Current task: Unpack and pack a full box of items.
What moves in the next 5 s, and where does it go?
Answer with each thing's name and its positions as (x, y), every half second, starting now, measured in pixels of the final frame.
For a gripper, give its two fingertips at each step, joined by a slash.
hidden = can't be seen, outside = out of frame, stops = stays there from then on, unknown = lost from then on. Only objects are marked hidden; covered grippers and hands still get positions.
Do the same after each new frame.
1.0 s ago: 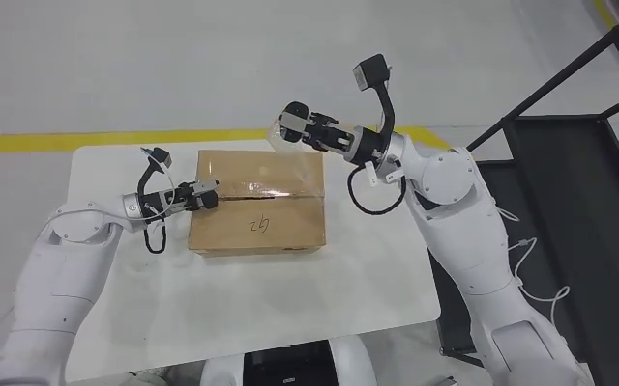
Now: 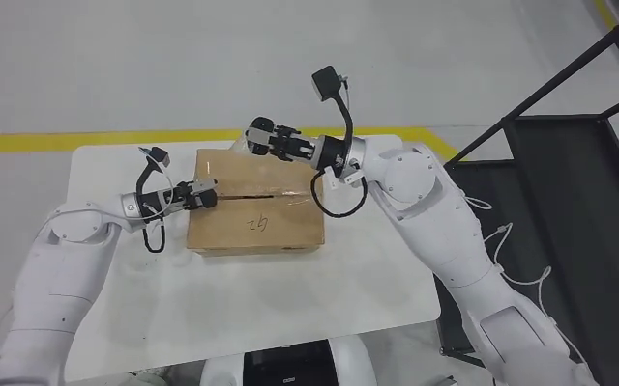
clear packing tape strip: (277, 172) (268, 179) (265, 186) (262, 189) (259, 192) (256, 195) stops
robot's left gripper: (211, 199)/(214, 183) (208, 197)/(210, 181) (206, 182)/(204, 170) (203, 187)/(205, 175) (193, 177)/(190, 165) (162, 165)/(150, 154) (160, 172)/(149, 161) (155, 173)/(144, 161) (160, 170)/(147, 159) (218, 182)/(211, 175) (226, 191)/(230, 180)
robot's right gripper: (245, 133)/(245, 133) (228, 151)/(228, 151) (236, 164)/(236, 164) (229, 183)/(229, 183) (223, 194)/(224, 194) (221, 185)/(221, 185) (197, 190)/(214, 189) (184, 173)/(222, 170) (193, 173)/(226, 167) (245, 194)/(273, 192) (248, 198)/(274, 200)

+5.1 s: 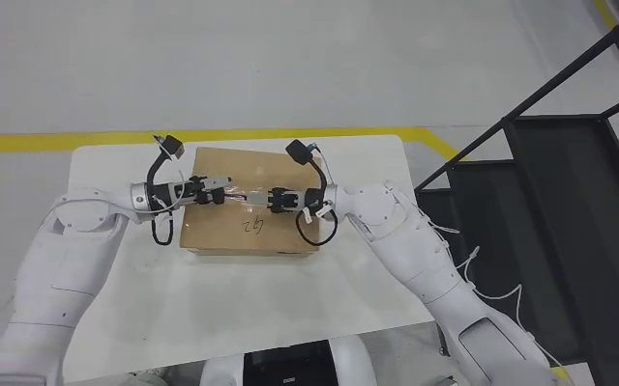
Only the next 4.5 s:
robot's left gripper: (224, 191)/(228, 179) (216, 187)/(218, 175) (188, 186)/(190, 173) (185, 190)/(188, 176) (188, 193)/(193, 178) (184, 183)/(187, 169) (194, 184)/(198, 171) (196, 184)/(199, 171) (201, 184)/(203, 171) (149, 163)/(142, 148)
robot's right gripper: (246, 199)/(271, 200) (238, 190)/(264, 196) (267, 189)/(289, 195) (292, 197)/(311, 204) (308, 193)/(325, 201) (320, 192)/(336, 200) (327, 195)/(342, 203) (337, 193)/(351, 201) (341, 192)/(354, 201) (373, 180)/(389, 187)

